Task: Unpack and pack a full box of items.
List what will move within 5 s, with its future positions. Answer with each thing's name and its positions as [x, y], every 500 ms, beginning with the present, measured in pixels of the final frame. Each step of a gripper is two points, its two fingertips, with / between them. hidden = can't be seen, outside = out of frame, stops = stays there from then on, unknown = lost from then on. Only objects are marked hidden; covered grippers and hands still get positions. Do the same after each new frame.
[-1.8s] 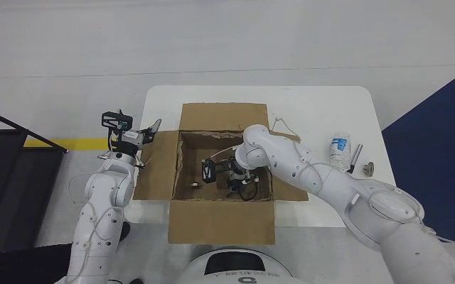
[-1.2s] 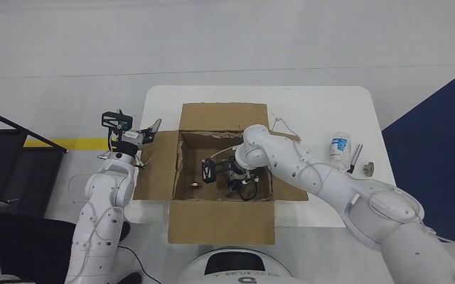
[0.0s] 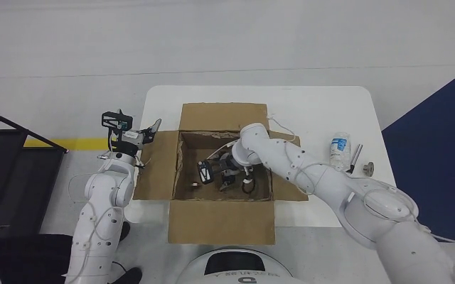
open cardboard box: [223, 171] [223, 171] [223, 171] [223, 171] [223, 171] [223, 171] [223, 171] [222, 171] [208, 175] [201, 178] [204, 179]
small round metal part: [196, 185] [196, 185] [196, 185] [196, 185] [196, 185] [196, 185] [196, 185] [196, 185] [183, 191] [176, 198] [179, 201]
robot's left gripper: [118, 111]/[162, 121] [118, 111]/[162, 121] [118, 111]/[162, 121] [118, 111]/[162, 121] [118, 111]/[162, 121] [118, 111]/[162, 121] [119, 112]/[163, 122] [125, 118]/[165, 132] [110, 122]/[151, 130] [113, 124]/[153, 132] [130, 118]/[167, 129]
robot's right gripper: [225, 193]/[214, 158] [214, 194]/[201, 157] [211, 203]/[197, 166] [202, 188]/[193, 149] [205, 185]/[199, 142] [234, 174]/[251, 129] [270, 176]/[292, 134] [273, 196]/[287, 157] [245, 201]/[249, 161] [249, 187]/[257, 148] [252, 183]/[263, 144]

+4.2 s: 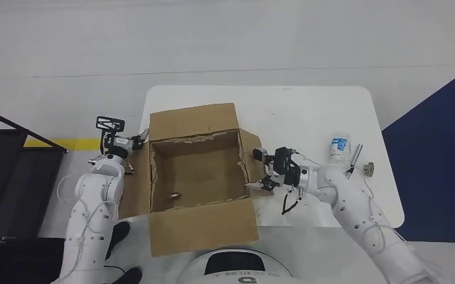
small round metal part: [175, 195] [178, 199] [180, 203] stops
robot's left gripper: [109, 123]/[150, 131] [121, 125]/[160, 134] [130, 112]/[168, 123] [125, 114]/[162, 122] [109, 114]/[150, 118] [124, 115]/[164, 127] [124, 115]/[164, 127] [124, 115]/[164, 127] [117, 113]/[160, 125] [124, 115]/[160, 139] [123, 114]/[159, 140]
robot's right gripper: [245, 191]/[253, 152] [251, 185]/[261, 146] [253, 181]/[265, 140] [249, 190]/[259, 141] stops

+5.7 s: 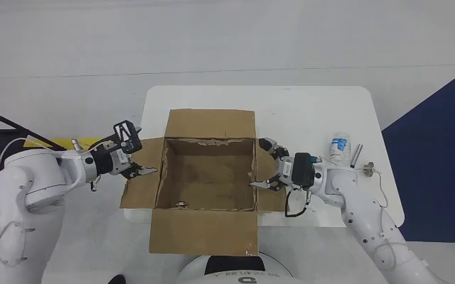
robot's left gripper: [138, 128]/[157, 172] [159, 133]/[165, 183] [172, 145]/[172, 195] [175, 166]/[174, 200] [182, 166]/[176, 215] [176, 163]/[173, 212] [180, 167]/[172, 213] [185, 167]/[180, 202] [193, 176]/[189, 209] [193, 176]/[189, 209] [189, 171]/[186, 211]

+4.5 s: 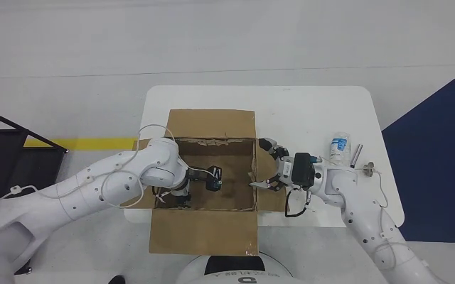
small round metal part: [181, 204] [181, 204] [182, 206] [183, 206] [186, 205] [189, 203] hidden [218, 185] hidden hidden hidden
robot's left gripper: [193, 176]/[189, 209] [189, 171]/[186, 211] [185, 177]/[180, 216] [190, 179]/[187, 207] [189, 186]/[189, 187] [184, 189]/[184, 189] [190, 180]/[180, 214] [194, 179]/[181, 218] [199, 176]/[188, 214] [208, 171]/[192, 209] [217, 175]/[203, 202]

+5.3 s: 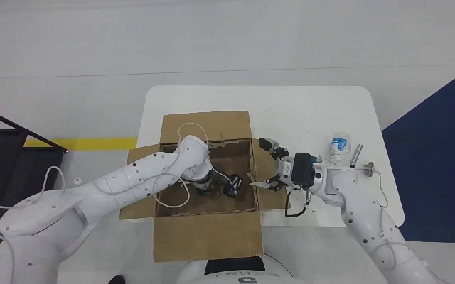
small round metal part: hidden hidden hidden hidden hidden hidden hidden hidden hidden [202, 164] [200, 150]
robot's left gripper: [217, 181]/[210, 194] [214, 183]/[214, 183] [211, 186]/[210, 187] [221, 177]/[211, 194] [225, 177]/[216, 191] [222, 181]/[221, 183] [222, 184]/[220, 186] [217, 183]/[215, 185] [210, 177]/[209, 180] [202, 176]/[201, 179] [197, 142]/[196, 146]
robot's right gripper: [249, 190]/[259, 141] [249, 190]/[259, 141] [249, 190]/[259, 141] [249, 190]/[259, 141] [249, 190]/[259, 141] [249, 190]/[259, 141] [249, 190]/[259, 141] [263, 184]/[280, 133] [268, 187]/[287, 134] stops

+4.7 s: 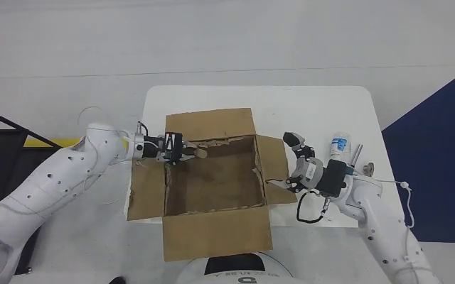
small round metal part: [200, 153] [199, 148] [216, 138] [231, 133] [237, 133] [241, 133] [272, 120] [285, 122] [299, 124] [306, 126] [307, 123]
robot's left gripper: [198, 149]/[197, 152] [195, 140]/[194, 144] [216, 131]/[215, 135] [231, 130]/[230, 134] [234, 130]/[233, 133] [236, 130]/[235, 133] [225, 100]/[215, 144] [195, 99]/[188, 148] [195, 98]/[189, 147] [176, 76]/[182, 126] [165, 77]/[174, 121]
robot's right gripper: [266, 187]/[285, 134] [266, 187]/[285, 134] [236, 158]/[265, 113] [223, 154]/[240, 123] [226, 140]/[235, 123] [233, 132]/[235, 129] [273, 118]/[274, 116] [309, 121]/[311, 120] [310, 121]/[311, 120] [310, 121]/[311, 120] [310, 116]/[311, 116]

